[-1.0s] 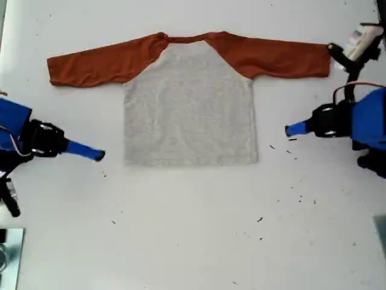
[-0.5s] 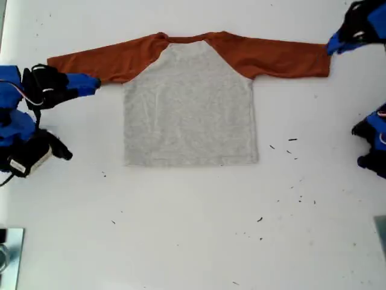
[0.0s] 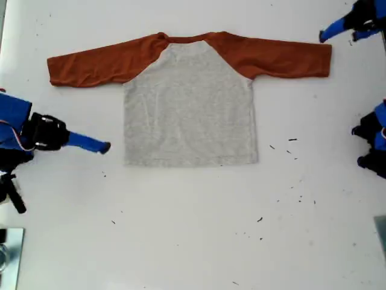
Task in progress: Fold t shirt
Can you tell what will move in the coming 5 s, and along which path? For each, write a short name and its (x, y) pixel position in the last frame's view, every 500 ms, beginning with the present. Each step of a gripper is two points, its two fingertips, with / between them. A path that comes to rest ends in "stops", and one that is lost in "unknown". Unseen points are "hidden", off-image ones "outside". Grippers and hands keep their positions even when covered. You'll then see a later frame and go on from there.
grey shirt with orange sleeves: (189, 91) (189, 92) (190, 93) (190, 94) (190, 94) (190, 94) (190, 94) (190, 94) (188, 94) (193, 96) (202, 101)
robot's left gripper: (101, 151)/(106, 152) (100, 154)/(104, 154) (99, 153)/(99, 153) (99, 155)/(102, 155) (99, 155)/(99, 155) (87, 147)/(87, 147) (92, 100)/(113, 91) (66, 74)/(89, 56) (70, 73)/(74, 69) (115, 38)/(116, 38) (187, 97)/(202, 100)
robot's right gripper: (359, 27)/(333, 27) (328, 45)/(324, 45) (315, 7)/(311, 7) (223, 90)/(207, 99) (297, 109)/(294, 110) (298, 122)/(296, 123) stops

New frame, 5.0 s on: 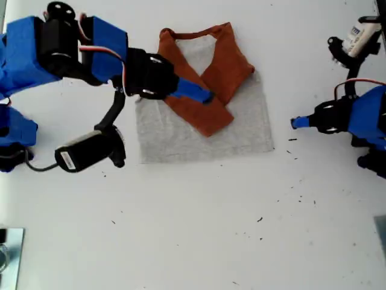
grey shirt with orange sleeves: (202, 101) (202, 101) (202, 101) (202, 101) (202, 101) (202, 99) (203, 128) (202, 134) (199, 116) stops
robot's left gripper: (187, 97)/(202, 100) (116, 105)/(116, 105) (99, 128)/(99, 128) (117, 142)/(138, 145) (136, 154)/(156, 158) (144, 148)/(145, 148) (145, 172)/(145, 172) (139, 186)/(139, 186) (108, 73)/(120, 66) (105, 144)/(105, 143) (101, 151)/(105, 152)
robot's right gripper: (298, 123)/(296, 124) (298, 123)/(296, 124) (299, 125)/(297, 125) (286, 103)/(258, 111) (272, 128)/(250, 135) (260, 134)/(255, 135) (261, 155)/(258, 156) (251, 157)/(248, 159) (300, 66)/(280, 54) (292, 131)/(280, 131) (295, 132)/(293, 133)

